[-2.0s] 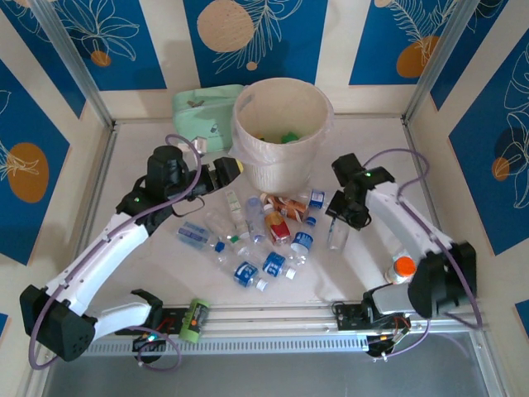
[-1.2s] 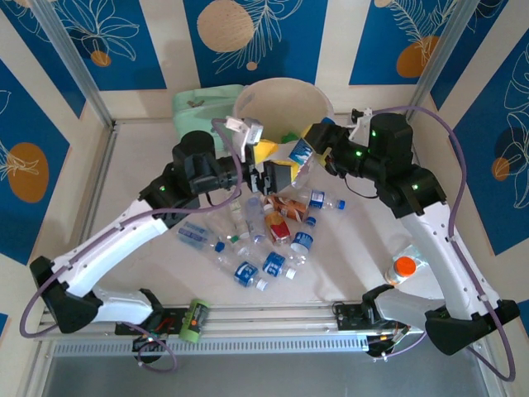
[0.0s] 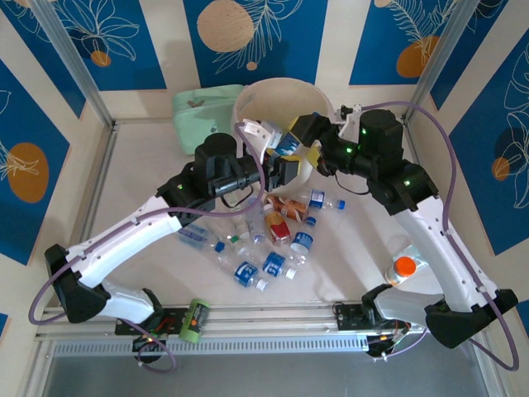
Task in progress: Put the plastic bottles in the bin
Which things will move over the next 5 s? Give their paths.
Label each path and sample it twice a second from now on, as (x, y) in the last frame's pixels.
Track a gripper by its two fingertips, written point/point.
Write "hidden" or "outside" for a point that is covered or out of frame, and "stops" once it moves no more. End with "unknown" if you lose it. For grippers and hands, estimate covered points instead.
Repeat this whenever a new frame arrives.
blue-label water bottle: (290, 142) (284, 97) (276, 86) hidden hidden hidden hidden hidden hidden hidden hidden
robot's left gripper: (287, 147)/(301, 159) (274, 112)/(290, 120) (263, 91)/(279, 95) (259, 98)/(284, 104) (220, 102)/(248, 105) (188, 189)/(214, 185) (196, 197)/(220, 191) stops
robot's right gripper: (291, 127)/(303, 148) (343, 131)/(361, 156) (348, 156)/(368, 182) (350, 161)/(368, 187) (333, 171)/(353, 192) (270, 226)/(294, 237) (257, 230)/(278, 244) (250, 225)/(270, 239) (249, 225)/(267, 238) (250, 226)/(264, 235) (252, 226)/(265, 232)

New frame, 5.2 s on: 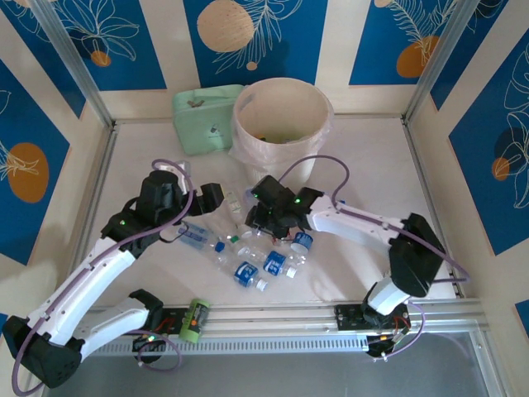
clear bottle with white cap: (256, 208) (250, 184) (237, 175) (234, 185) (235, 180) (246, 135) (266, 95) (280, 105) (279, 123) (285, 131) (278, 135)
robot's left gripper: (193, 195)/(218, 189) (206, 184)/(226, 173) (227, 176)/(239, 163) (224, 173)/(231, 161) (226, 173)/(231, 164) (223, 125)/(227, 115) (242, 73)/(246, 60) (265, 91)/(274, 80) (263, 95)/(279, 76) (235, 84)/(257, 69) (179, 198)/(200, 183)
robot's right gripper: (254, 223)/(268, 228) (259, 209)/(273, 212) (250, 202)/(264, 200) (246, 210)/(261, 206) (242, 212)/(262, 205) (294, 178)/(322, 179) (308, 197)/(336, 204) (312, 200)/(338, 209) (315, 198)/(340, 209) (314, 198)/(339, 209) (285, 218)/(311, 223)

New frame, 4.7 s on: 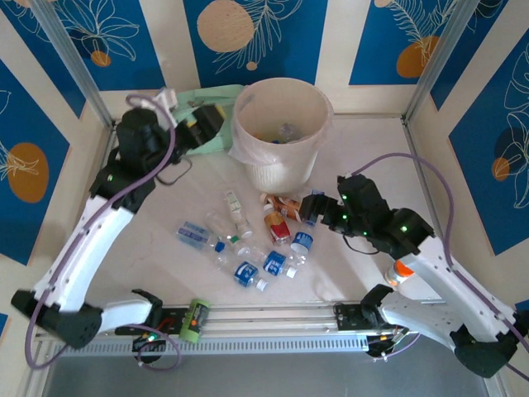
clear bottle with white cap: (287, 135) (273, 135) (273, 135) (273, 135) (273, 135) (273, 135) (273, 135) hidden hidden hidden hidden
pale blue bottle with blue cap: (199, 237) (199, 237) (199, 237) (195, 243) (194, 243) (194, 239) (201, 191) (221, 141) (224, 135) (226, 136) (235, 130)
robot's left gripper: (200, 124)/(221, 110) (172, 218)/(192, 201) (177, 233)/(196, 214) (177, 241)/(196, 221) (181, 241)/(196, 225) (179, 231)/(191, 219) (187, 174)/(196, 163) (209, 123)/(206, 115) (218, 119)/(211, 112) (225, 121)/(217, 113) (229, 126)/(216, 110)
robot's right gripper: (305, 206)/(330, 215) (270, 222)/(296, 223) (259, 223)/(285, 222) (254, 220)/(281, 218) (255, 220)/(282, 218) (254, 216)/(281, 215) (229, 186)/(255, 187) (240, 149)/(261, 159) (232, 135)/(248, 148) (226, 133)/(238, 143) (227, 132)/(237, 140)

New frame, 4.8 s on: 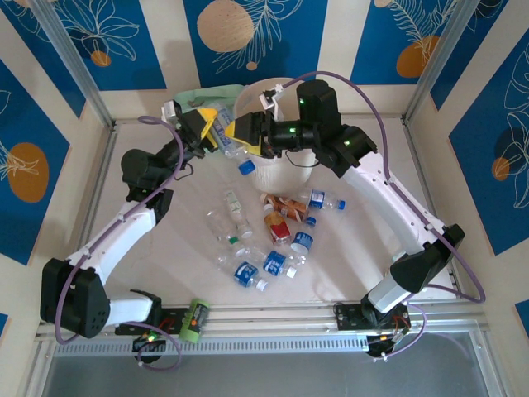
pale blue bottle with blue cap: (227, 137) (247, 119) (266, 101) (264, 129) (269, 134) (279, 136) stops
robot's left gripper: (226, 121)/(216, 112) (219, 122)/(215, 106) (185, 155)/(199, 138) (186, 172)/(201, 157) (186, 196)/(200, 183) (188, 210)/(202, 197) (191, 207)/(204, 193) (194, 205)/(207, 191) stops
robot's right gripper: (227, 134)/(237, 143) (239, 123)/(249, 131) (267, 97)/(279, 107) (264, 94)/(281, 107) (261, 128)/(283, 134) (265, 209)/(290, 209) (329, 202)/(344, 219) (341, 200)/(347, 218) (340, 195)/(344, 213) (339, 197)/(343, 213) (340, 197)/(342, 208)

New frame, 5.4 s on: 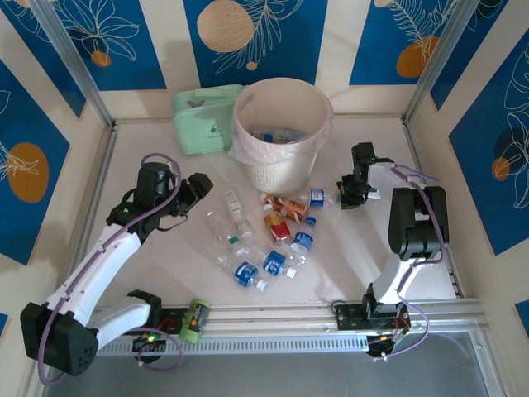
blue-label bottle with blue cap: (321, 198) (322, 198) (309, 187) (295, 175) (284, 169) (282, 166) (280, 164) (280, 155) (281, 143) (282, 133) (283, 134)
robot's left gripper: (197, 197)/(210, 184) (196, 191)/(209, 178) (196, 183)/(212, 170) (249, 173)/(261, 166) (265, 174)/(277, 176) (271, 185)/(280, 188) (271, 184)/(280, 187) (271, 170)/(276, 165) (280, 153)/(277, 146) (283, 155)/(279, 149) (284, 157)/(280, 150)
robot's right gripper: (342, 195)/(344, 205) (345, 194)/(347, 201) (353, 184)/(356, 191) (328, 158)/(333, 163) (302, 142)/(308, 146) (301, 141)/(307, 145) (298, 138)/(309, 147) (293, 139)/(312, 152) (283, 130)/(300, 142) (274, 117)/(288, 126) (275, 119)/(284, 126)

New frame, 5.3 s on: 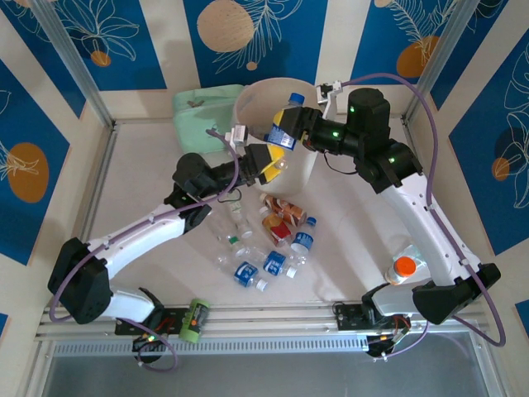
blue-label bottle with blue cap: (283, 135) (298, 124) (292, 107) (278, 117) (265, 133) (260, 134) stops
clear bottle with green band: (226, 232) (226, 232) (226, 232) (226, 232) (226, 232) (226, 232) (226, 232) (223, 228) (226, 194) (232, 178) (239, 170)
robot's left gripper: (284, 161)/(282, 151) (253, 174)/(262, 165) (187, 189)/(212, 177) (180, 213)/(206, 199) (187, 222)/(208, 208) (198, 226)/(218, 211) (203, 227)/(222, 213) (206, 224)/(218, 213) (204, 184)/(214, 173) (225, 161)/(230, 151) (229, 155)/(232, 145)
robot's right gripper: (276, 119)/(286, 126) (293, 113)/(302, 121) (292, 93)/(301, 103) (277, 91)/(294, 108) (272, 105)/(296, 116) (263, 195)/(289, 195) (253, 202)/(279, 202) (249, 199)/(274, 200) (246, 190)/(271, 190) (237, 193)/(260, 190) (238, 197)/(250, 194)

